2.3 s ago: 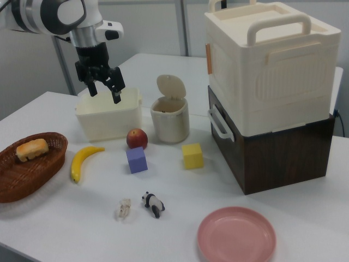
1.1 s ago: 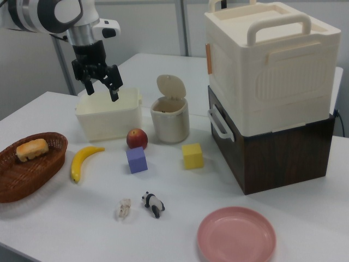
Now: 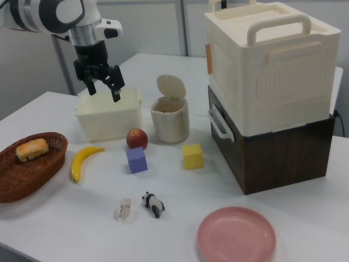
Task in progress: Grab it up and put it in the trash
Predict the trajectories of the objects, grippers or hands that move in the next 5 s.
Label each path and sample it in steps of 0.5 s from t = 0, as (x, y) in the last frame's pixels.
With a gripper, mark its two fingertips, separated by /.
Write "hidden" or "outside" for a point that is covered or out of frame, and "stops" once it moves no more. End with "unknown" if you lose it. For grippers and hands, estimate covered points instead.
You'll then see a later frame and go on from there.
gripper: (116, 100)/(94, 94) (116, 100)/(94, 94) (116, 102)/(94, 96) (113, 114)/(92, 106) (115, 136)/(95, 125) (122, 163)/(105, 149) (133, 179)/(116, 162) (133, 188)/(116, 174) (136, 187)/(119, 173) (133, 191)/(117, 177) (133, 197)/(116, 185)

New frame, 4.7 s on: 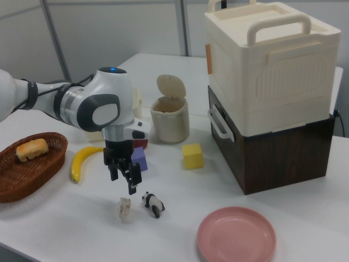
crumpled white paper: (124, 209) (124, 209) (124, 209) (124, 209) (124, 209) (124, 209) (123, 209) (123, 209) (127, 185) (132, 159) (140, 130)
gripper: (133, 193)/(116, 180) (134, 199)/(117, 188) (136, 201)/(119, 190) (138, 203)/(121, 190) (135, 205)/(118, 193) (132, 205)/(115, 193) (131, 209)/(114, 198) (131, 215)/(118, 207) (128, 212)/(124, 210) (139, 176)/(136, 174) (143, 129)/(139, 127)

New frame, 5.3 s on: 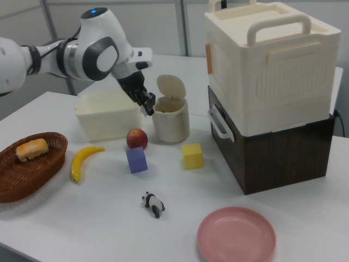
crumpled white paper: (146, 110) (153, 104) (160, 98) hidden hidden hidden hidden hidden hidden hidden hidden
gripper: (150, 114)/(147, 112) (162, 106)/(159, 104) (166, 100)/(162, 98) (168, 101)/(163, 99) (170, 106)/(165, 104) (175, 107)/(160, 103) (175, 107)/(157, 102) (174, 96)/(155, 91) (155, 98)/(136, 94) (129, 108)/(110, 103) (124, 108)/(105, 101)

